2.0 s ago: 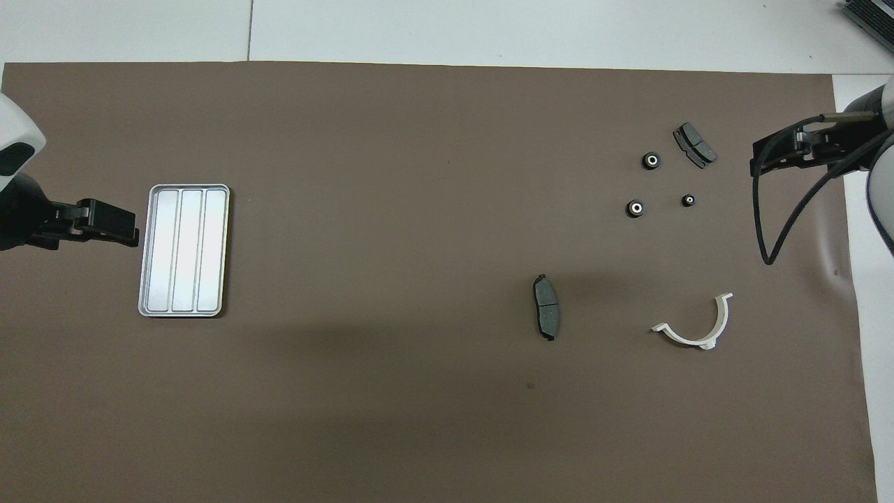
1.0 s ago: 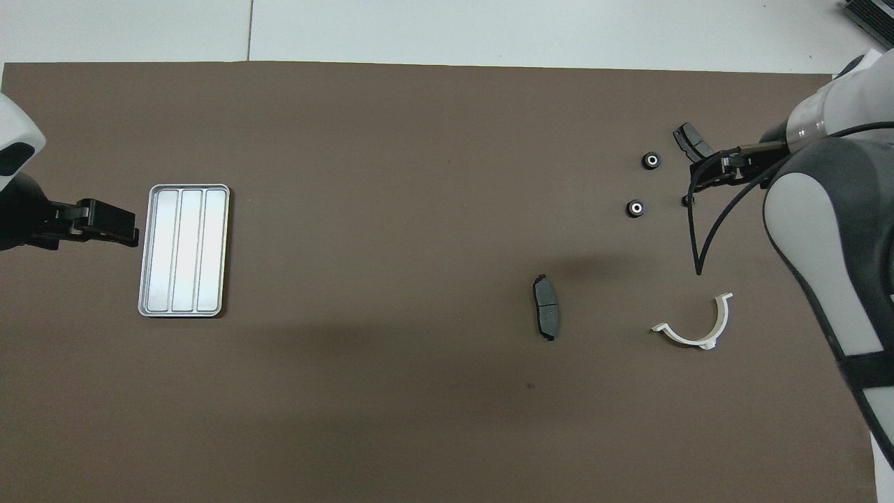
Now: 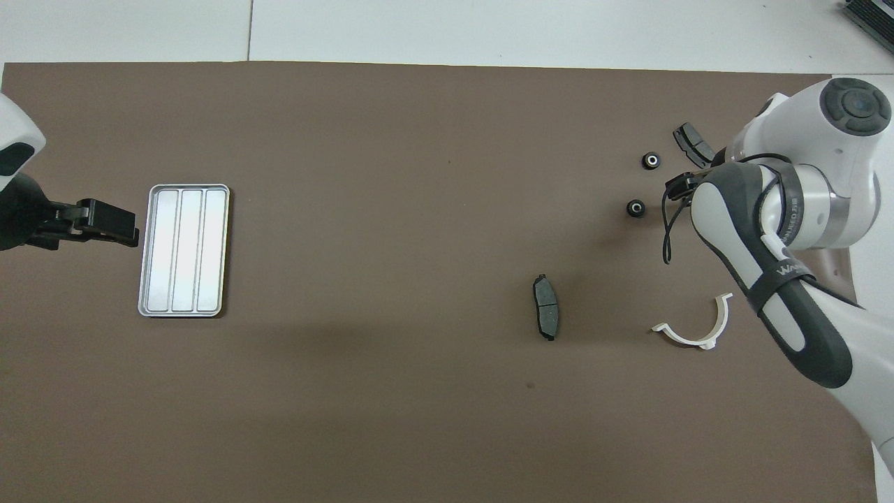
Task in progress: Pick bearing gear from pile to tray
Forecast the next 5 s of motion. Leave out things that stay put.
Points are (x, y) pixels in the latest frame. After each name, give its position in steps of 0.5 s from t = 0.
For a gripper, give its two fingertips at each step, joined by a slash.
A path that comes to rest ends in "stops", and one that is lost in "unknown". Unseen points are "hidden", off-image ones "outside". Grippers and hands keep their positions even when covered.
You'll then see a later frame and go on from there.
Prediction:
robot's left gripper: (129, 236)/(52, 240) (129, 236)/(52, 240) (129, 236)/(52, 240) (129, 236)/(52, 240) (129, 236)/(52, 240) (129, 236)/(52, 240) (129, 236)/(52, 240) (129, 236)/(52, 240) (129, 236)/(52, 240) (129, 236)/(52, 240) (146, 215)/(73, 218)
robot's right gripper: (724, 185)/(674, 194) (718, 195)/(673, 203) (709, 206)/(676, 211) (706, 203)/(684, 207) (702, 195)/(678, 198) (704, 192)/(680, 195) (698, 194)/(682, 195) (685, 190)/(673, 191) (598, 164)/(584, 166) (481, 194)/(468, 197) (403, 225)/(390, 226)

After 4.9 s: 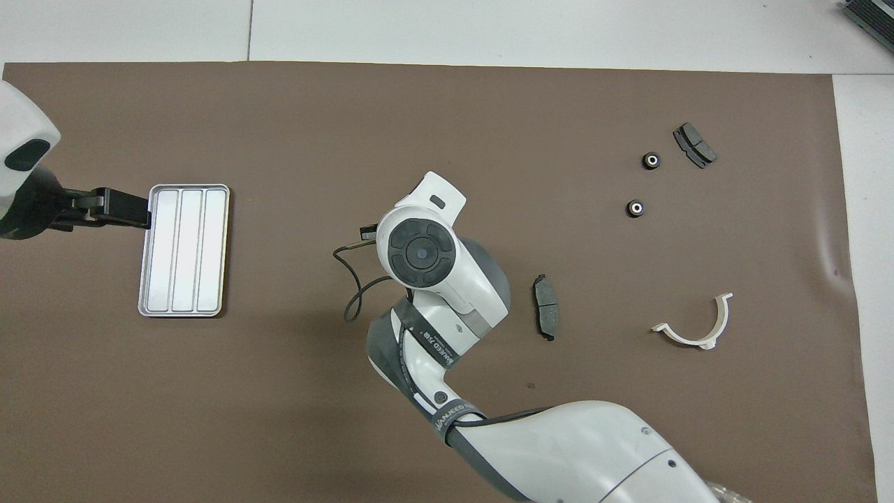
small black bearing gear: hidden hidden (384, 236) hidden hidden hidden hidden hidden (190, 229) stops
robot's left gripper: (140, 219)/(65, 222) (207, 201)/(143, 209) (340, 195)/(292, 218) (392, 220)/(358, 239) (394, 228)/(371, 241) (388, 234)/(377, 240) (343, 208)/(333, 214) (190, 210)/(178, 215) (188, 225)/(176, 227) (196, 213)/(162, 219) (182, 194)/(124, 206)
robot's right gripper: (407, 223)/(395, 225) (401, 231)/(358, 235) (510, 166)/(461, 167) (641, 128)/(592, 133) (669, 133)/(625, 138) (689, 145)/(651, 146) (674, 146)/(638, 148) (661, 154)/(633, 154) (651, 158)/(634, 158) (588, 153)/(572, 155) (464, 156)/(447, 157)

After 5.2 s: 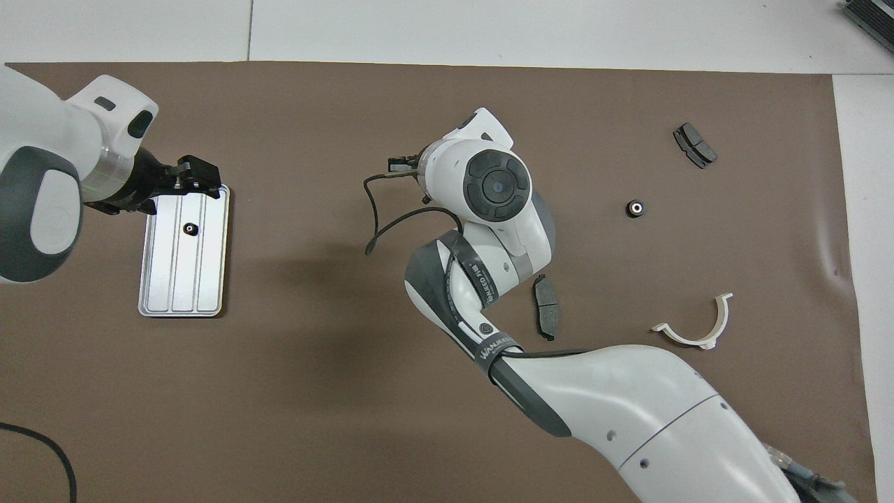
black bearing gear: hidden hidden hidden (383, 193) hidden (383, 193) hidden hidden (257, 182) (205, 235) (198, 281)
robot's left gripper: (207, 190)/(148, 205) (273, 180)/(216, 202) (287, 152)/(239, 182) (371, 165)/(330, 192) (404, 176)/(371, 197) (386, 176)/(362, 190) (390, 181)/(369, 193) (376, 183)/(361, 191) (257, 169)/(238, 178) (186, 239)/(168, 245) (205, 269)/(180, 274)
robot's right gripper: (430, 162)/(413, 162) (383, 186)/(359, 184) (424, 174)/(383, 168) (559, 148)/(520, 147) (647, 162)/(610, 162) (645, 193)/(611, 193) (648, 203)/(616, 202) (651, 205)/(630, 204) (649, 205)/(631, 204) (603, 167)/(584, 167) (485, 172)/(465, 176)

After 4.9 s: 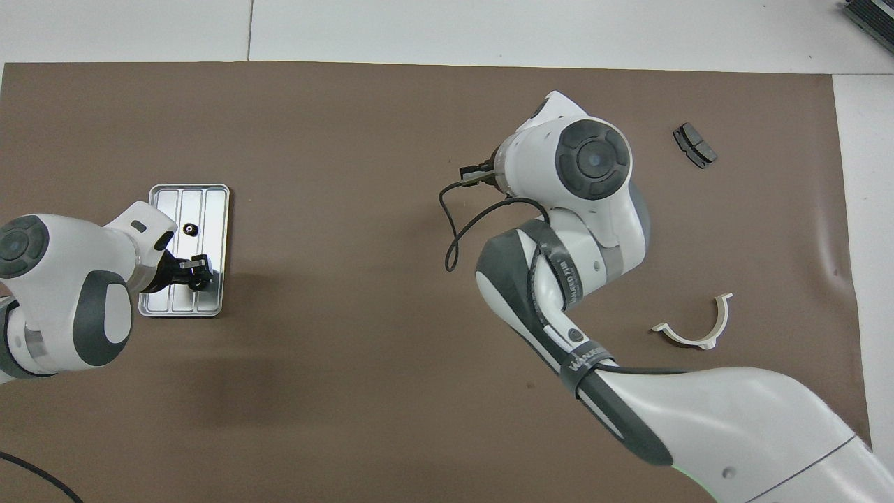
black bearing gear: hidden hidden hidden (344, 242) (344, 242) hidden hidden (232, 217) (154, 251) (169, 268) (169, 268)
robot's left gripper: (203, 270)/(183, 275) (194, 244)/(140, 253) (206, 204)/(149, 220) (299, 195)/(248, 213) (360, 225)/(317, 241) (357, 235)/(326, 247) (348, 238)/(332, 245) (247, 212)/(229, 219) (160, 245)/(142, 249) (174, 266)/(148, 269) (203, 256)/(150, 256)
robot's right gripper: (500, 168)/(480, 172) (380, 216)/(361, 221) (366, 232)/(329, 243) (440, 184)/(394, 191) (590, 155)/(532, 160) (766, 180)/(694, 179) (810, 182)/(737, 181) (806, 188)/(731, 188) stops

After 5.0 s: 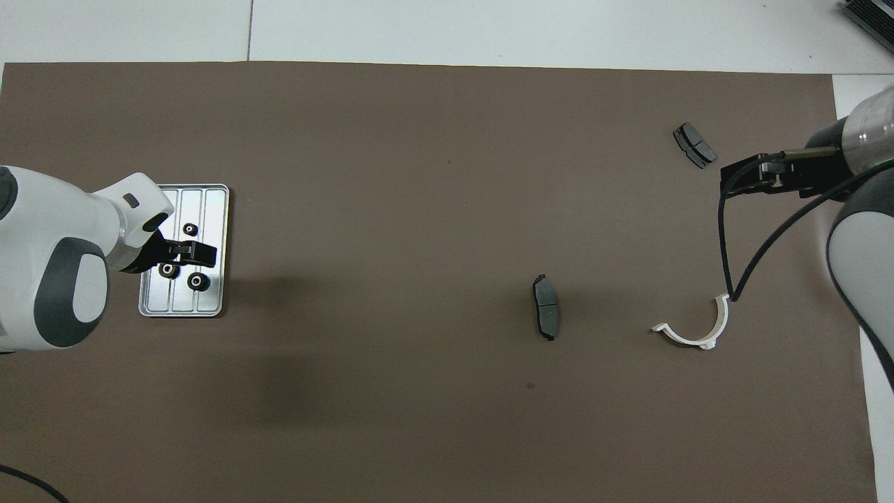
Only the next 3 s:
robot's left gripper: (205, 257)/(151, 256) (228, 257)/(170, 256) (174, 247)/(104, 248) (136, 240)/(58, 242) (126, 241)/(49, 240) stops

